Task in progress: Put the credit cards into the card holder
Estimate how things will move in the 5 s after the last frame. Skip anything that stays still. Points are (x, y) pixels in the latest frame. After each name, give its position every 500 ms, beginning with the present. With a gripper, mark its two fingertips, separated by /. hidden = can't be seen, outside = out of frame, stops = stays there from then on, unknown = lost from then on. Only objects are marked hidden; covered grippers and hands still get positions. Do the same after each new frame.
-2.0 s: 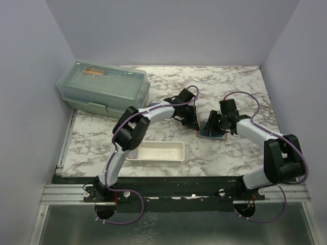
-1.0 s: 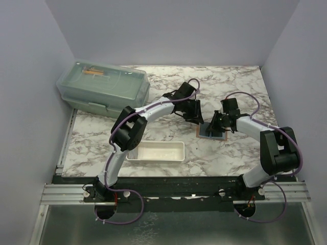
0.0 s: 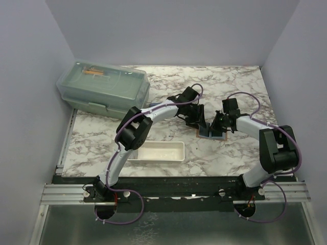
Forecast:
robot's left gripper: (199, 128)/(206, 127) (200, 127)/(205, 127) (207, 124)/(212, 124) (213, 124)/(218, 124) (202, 128)/(210, 127) (198, 125)/(206, 124) (199, 125)/(205, 124) (198, 128)/(205, 127) (201, 128)/(206, 127) (206, 128)/(211, 127) (209, 126)/(215, 125)
robot's right gripper: (210, 130)/(210, 130) (210, 129)/(210, 129) (211, 127)/(213, 128) (227, 120)/(232, 123) (219, 123)/(222, 125) (209, 129)/(210, 130) (210, 129)/(210, 129) (209, 129)/(209, 129) (209, 129)/(209, 129) (210, 127)/(211, 127) (214, 122)/(217, 124)

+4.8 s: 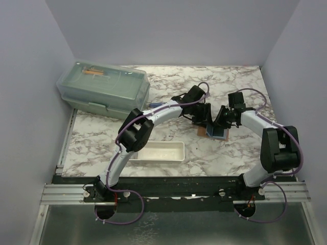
robot's left gripper: (207, 127)/(213, 126) (212, 127)/(218, 126) (211, 129)/(218, 128) (211, 128)/(218, 128) (205, 124)/(212, 124) (204, 121)/(215, 122) (205, 126)/(215, 128) (204, 125)/(214, 127) (202, 126)/(213, 128) (200, 126)/(210, 127) (194, 122)/(206, 125)
robot's right gripper: (212, 125)/(214, 126) (219, 120)/(223, 123) (215, 118)/(218, 121) (216, 121)/(217, 121) (216, 122)/(217, 122) (216, 122)/(217, 122) (216, 122)/(217, 122) (216, 122)/(216, 123) (216, 123)/(217, 123) (222, 125)/(227, 128) (222, 128)/(225, 131)

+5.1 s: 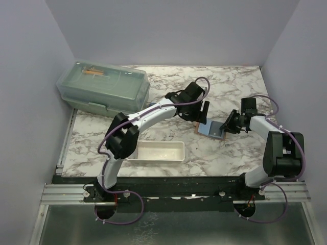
light grey credit card: (133, 150) (133, 150) (133, 150) (134, 150) (137, 145) (140, 140) (156, 136) (175, 136) (181, 136) (183, 134) (183, 121)
robot's left gripper: (194, 121)/(205, 123) (161, 119)/(174, 120) (124, 139)/(140, 138) (126, 145)/(136, 143) (131, 147)/(134, 146) (135, 140)/(135, 140) (159, 129)/(159, 129) (173, 131)/(173, 131) (177, 132)/(177, 132) (177, 126)/(180, 125) (175, 124)/(179, 119)
robot's right gripper: (221, 128)/(224, 130) (217, 127)/(220, 128) (209, 119)/(217, 121) (208, 119)/(216, 121) (207, 120)/(214, 121) (205, 121)/(213, 122) (188, 116)/(193, 116) (183, 128)/(184, 129) (183, 130)/(183, 130) (183, 129)/(183, 129) (184, 117)/(184, 117)

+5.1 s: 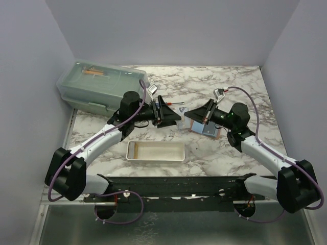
light grey credit card: (183, 118) (185, 115) (188, 113) (189, 113) (189, 116) (194, 119) (198, 123) (197, 125) stops
robot's left gripper: (176, 122)/(181, 117) (180, 112)/(181, 111) (185, 113)/(186, 112) (186, 112)/(186, 112) (184, 115)/(184, 115) (191, 117)/(191, 117) (196, 120)/(196, 120) (196, 122)/(196, 122) (194, 124)/(194, 124) stops
robot's right gripper: (185, 114)/(185, 114) (188, 110)/(188, 110) (192, 107)/(192, 107) (192, 110)/(192, 112) (203, 119)/(211, 124) (210, 129)/(219, 133) (213, 129)/(218, 131) (212, 128)/(216, 130) stops

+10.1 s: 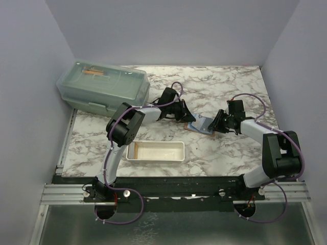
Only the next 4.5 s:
light grey credit card: (199, 122) (199, 121) (200, 122) (201, 123) (201, 124) (202, 124) (204, 125) (205, 126) (206, 128) (206, 128)
robot's left gripper: (195, 120)/(195, 120) (195, 119)/(195, 119) (194, 120)/(194, 120) (197, 122)/(197, 122) (198, 123)/(198, 123) (198, 123)/(198, 123) (200, 124)/(201, 123) (201, 125)/(203, 124) (200, 131)/(205, 129) (202, 130)/(208, 128)

